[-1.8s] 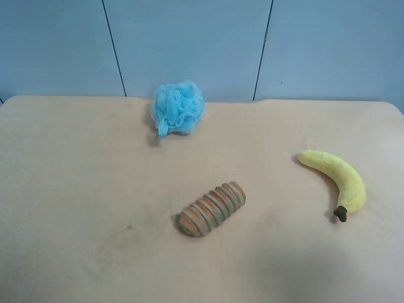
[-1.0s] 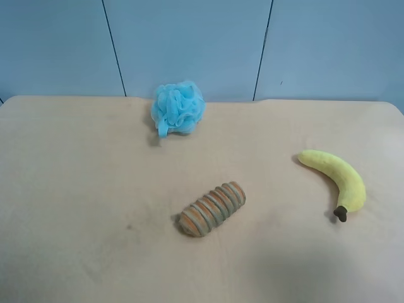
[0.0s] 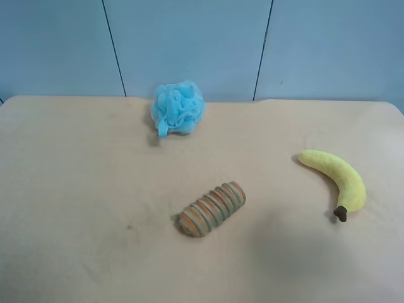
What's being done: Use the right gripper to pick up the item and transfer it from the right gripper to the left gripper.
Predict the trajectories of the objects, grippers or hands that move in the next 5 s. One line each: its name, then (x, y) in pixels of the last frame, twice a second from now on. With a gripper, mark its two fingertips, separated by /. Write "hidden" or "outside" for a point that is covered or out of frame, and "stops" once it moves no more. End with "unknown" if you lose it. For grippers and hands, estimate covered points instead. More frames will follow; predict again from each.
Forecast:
yellow plush banana: (341, 176) (341, 176) (341, 176) (341, 176) (341, 176) (341, 176) (336, 171) (324, 157) (311, 144) (273, 134) (218, 126)
right gripper: outside (377, 165)/(403, 164) (360, 178)/(403, 177) (344, 183)/(401, 182) (340, 189)/(388, 187) (339, 197)/(374, 195) (336, 197)/(361, 193) (330, 185)/(349, 178) (324, 174)/(337, 163) (298, 166)/(308, 151) (259, 160)/(266, 141)

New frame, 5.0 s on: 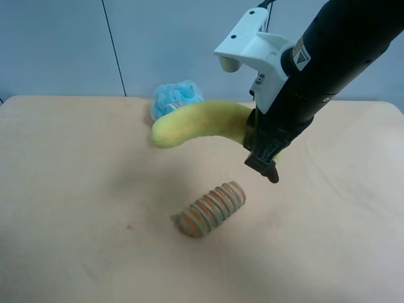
yellow plush banana: (218, 126) (200, 144) (183, 143) (165, 140) (152, 145) (142, 146) (142, 147) (143, 149) stops
left gripper: outside outside (3, 215)/(0, 161) (52, 210)/(30, 148) (102, 186)/(78, 127) (133, 196)/(107, 127) (130, 174)/(114, 134) (127, 160)/(117, 139) stops
right gripper: (259, 160)/(266, 141) (244, 179)/(251, 157) (227, 173)/(236, 153) (201, 166)/(211, 149) (185, 173)/(197, 155) (176, 175)/(188, 158) (177, 176)/(188, 158) (177, 186)/(193, 156) (180, 188)/(203, 139) (188, 158)/(215, 107) (212, 129)/(245, 77)

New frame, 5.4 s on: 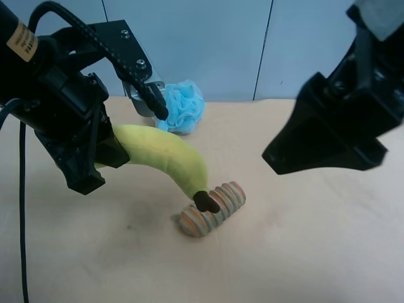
yellow plush banana: (145, 151) (149, 148) (149, 147) (150, 146) (157, 136) (158, 128) (127, 125) (69, 110) (71, 138) (74, 162) (73, 167)
left gripper: (126, 161)/(117, 140) (130, 158)/(121, 137) (131, 157)/(122, 136) (131, 157)/(122, 136) (140, 147)/(129, 127) (140, 140)/(132, 121) (109, 138)/(106, 120) (56, 123)/(54, 109) (62, 149)/(54, 137) (63, 141)/(20, 130) outside
right gripper: (270, 165)/(309, 98) (373, 248)/(393, 163) outside outside outside outside outside outside outside outside outside

